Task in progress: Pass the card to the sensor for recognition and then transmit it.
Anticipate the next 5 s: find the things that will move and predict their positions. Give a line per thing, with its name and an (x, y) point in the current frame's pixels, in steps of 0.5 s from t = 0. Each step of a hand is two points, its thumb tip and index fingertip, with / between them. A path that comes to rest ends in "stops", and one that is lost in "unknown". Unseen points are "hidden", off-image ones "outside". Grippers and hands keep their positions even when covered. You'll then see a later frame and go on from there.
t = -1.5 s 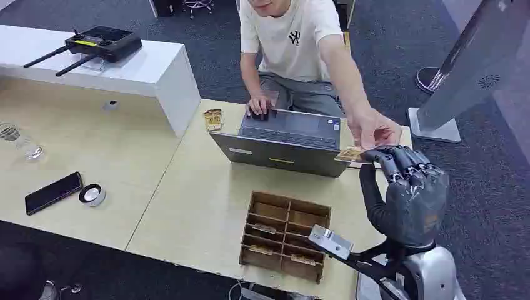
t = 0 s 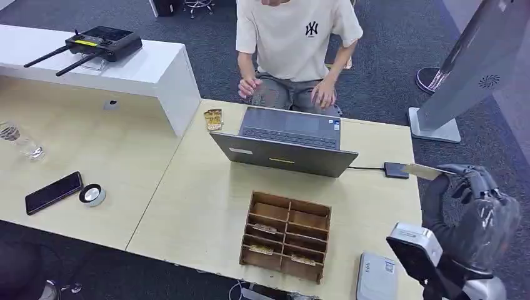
gold printed card: (426, 172) (425, 198) (423, 225) (403, 247) (383, 269) (372, 278) (366, 279) (375, 278) (379, 278) stops
robot hand: (443, 177)/(436, 167) (441, 203)/(438, 193) (439, 230)/(439, 220) (418, 246)/(416, 237) (398, 262)/(393, 253) (385, 268)/(380, 260) (379, 268)/(373, 259) (391, 266)/(387, 257) (396, 265)/(393, 256) stops
human hand on the left: (261, 83)/(254, 94) (263, 88)/(258, 97) (264, 93)/(261, 101) (267, 91)/(260, 102) (269, 89)/(259, 102) (270, 89)/(260, 102) (270, 89)/(260, 102) (271, 90)/(260, 102) (270, 90)/(260, 102) (266, 93)/(260, 102) (265, 94)/(259, 102)
human hand on the right: (312, 99)/(317, 106) (299, 98)/(301, 106) (285, 96)/(284, 106) (282, 93)/(282, 105) (280, 91)/(280, 104) stops

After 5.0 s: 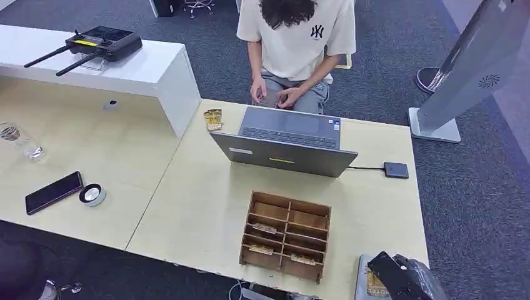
gold printed card: (379, 280) (379, 280) (379, 280) (379, 280) (381, 276) (387, 254) (392, 236) (381, 237) (358, 208) (335, 178) (319, 140)
robot hand: (396, 266)/(393, 258) (396, 266)/(393, 258) (396, 266)/(393, 258) (396, 266)/(393, 258) (396, 263)/(393, 255) (400, 248)/(396, 239) (408, 233)/(404, 224) (402, 232)/(394, 223) (378, 200)/(371, 191) (353, 168)/(348, 159) (337, 131)/(333, 119)
human hand on the right: (277, 94)/(279, 106) (277, 94)/(279, 106) (276, 94)/(279, 106) (276, 92)/(279, 106) (277, 92)/(279, 106) (277, 92)/(280, 106) (278, 92)/(281, 106) (283, 93)/(286, 106) (300, 92)/(306, 103) (318, 90)/(326, 100) (320, 90)/(334, 97)

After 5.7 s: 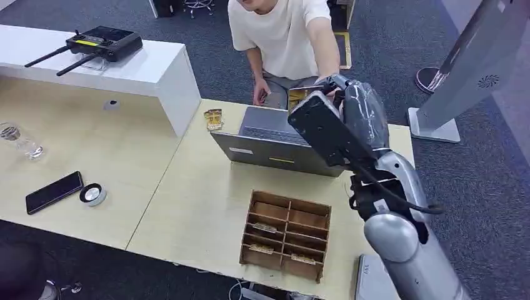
gold printed card: (304, 102) (296, 104) (345, 121) (382, 135) stops
robot hand: (323, 96)/(316, 85) (318, 114)/(315, 75) (338, 134)/(368, 80) (368, 175)/(399, 135) (372, 242)/(387, 210) (340, 279)/(380, 214) (334, 281)/(363, 218) (328, 284)/(346, 223) (326, 284)/(339, 226) (333, 264)/(331, 250) (330, 266)/(329, 237)
human hand on the right: (316, 94)/(327, 103) (300, 99)/(296, 109) (345, 116)/(348, 121) (358, 116)/(366, 120) (307, 97)/(311, 106) (285, 100)/(288, 110) (293, 106)/(296, 114) (300, 112)/(303, 119) (308, 116)/(311, 122) (312, 118)/(315, 124) (314, 119)/(318, 125)

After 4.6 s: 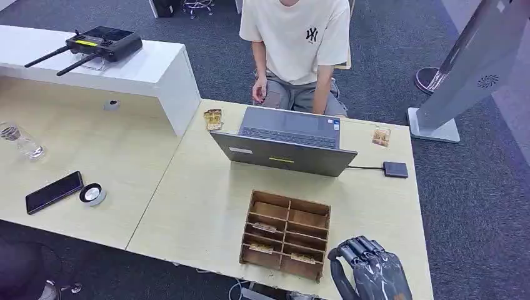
robot hand: (335, 260)/(330, 255) (328, 268)/(329, 232) (324, 269)/(326, 220) (324, 259)/(323, 226) (323, 255)/(319, 231) (323, 255)/(318, 234) (319, 253)/(315, 237) (316, 250)/(313, 233) (325, 241)/(324, 220) (316, 242)/(316, 219) (311, 242)/(310, 221)
human hand on the left: (265, 94)/(261, 102) (267, 94)/(262, 101) (269, 95)/(262, 102) (274, 98)/(262, 103) (278, 100)/(262, 104) (273, 99)/(262, 104) (264, 95)/(261, 103) (271, 87)/(268, 94) (294, 72)/(291, 79) (304, 76)/(301, 84) (309, 82)/(305, 92)

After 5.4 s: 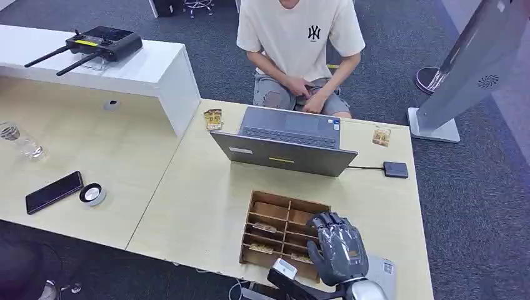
robot hand: (311, 242)/(308, 223) (312, 241)/(309, 223) (312, 240)/(310, 223) (312, 241)/(309, 224) (312, 242)/(309, 225) (312, 242)/(309, 227) (312, 242)/(310, 229) (312, 240)/(311, 232) (314, 237)/(313, 229) (317, 235)/(317, 227) (321, 232)/(321, 225)
human hand on the left: (312, 85)/(308, 97) (309, 78)/(307, 89) (274, 62)/(274, 72) (268, 39)/(271, 44) (263, 15)/(267, 17) (259, 1)/(264, 0) (258, 1)/(261, 0) (259, 35)/(256, 33) (261, 87)/(256, 90) (266, 93)/(261, 101) (266, 93)/(261, 102)
human hand on the right: (303, 109)/(306, 116) (319, 91)/(318, 104) (314, 91)/(314, 101) (313, 91)/(313, 101) (313, 91)/(312, 100) (313, 91)/(312, 100) (313, 91)/(312, 100) (313, 91)/(313, 101) (314, 92)/(313, 103) (306, 91)/(309, 101) (297, 90)/(306, 96)

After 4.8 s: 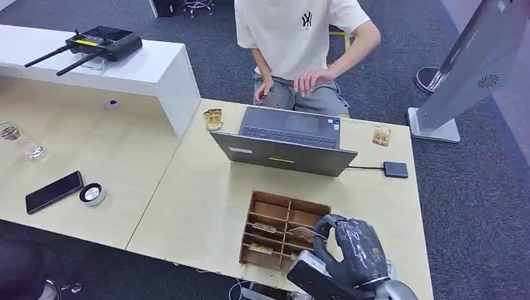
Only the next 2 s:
gold printed card: (306, 235) (311, 218) (314, 165) (313, 112) (302, 81)
robot hand: (318, 239)/(318, 231) (326, 223)/(325, 216) (330, 171)/(331, 163) (326, 119)/(326, 110) (308, 123)/(322, 77)
human hand on the right: (296, 87)/(302, 93) (298, 95)/(313, 101) (290, 105)/(317, 128) (303, 101)/(299, 116) (312, 80)/(295, 89)

